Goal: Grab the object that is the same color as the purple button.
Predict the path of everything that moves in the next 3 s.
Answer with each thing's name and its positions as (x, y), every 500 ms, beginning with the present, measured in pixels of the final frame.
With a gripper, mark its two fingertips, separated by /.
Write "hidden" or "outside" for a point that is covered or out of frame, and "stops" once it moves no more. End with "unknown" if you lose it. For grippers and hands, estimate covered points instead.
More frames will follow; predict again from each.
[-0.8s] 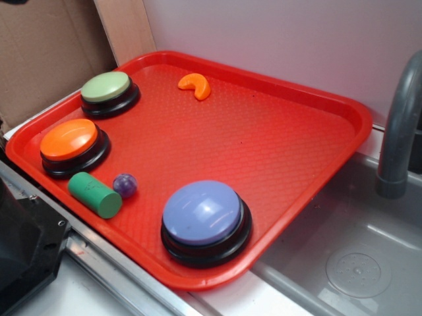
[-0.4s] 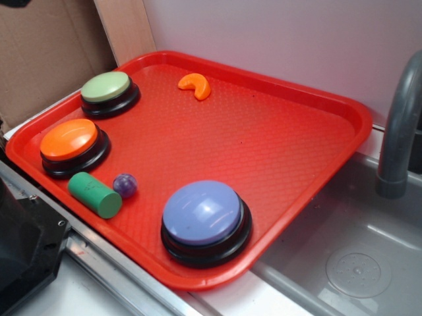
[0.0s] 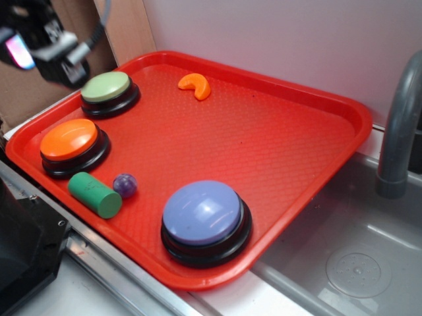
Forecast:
purple marbled ball: (125, 186) (125, 186) (125, 186) (124, 186) (123, 186) (115, 124) (111, 88)
green cylinder: (95, 195) (95, 195) (95, 195) (96, 196) (99, 198) (103, 190) (106, 186)
robot's right gripper: (27, 54)/(67, 65) (77, 126)/(119, 140) (93, 146)/(136, 158) (106, 169)/(145, 182) (112, 178)/(145, 191) (98, 152)/(125, 157) (116, 43)/(148, 40)

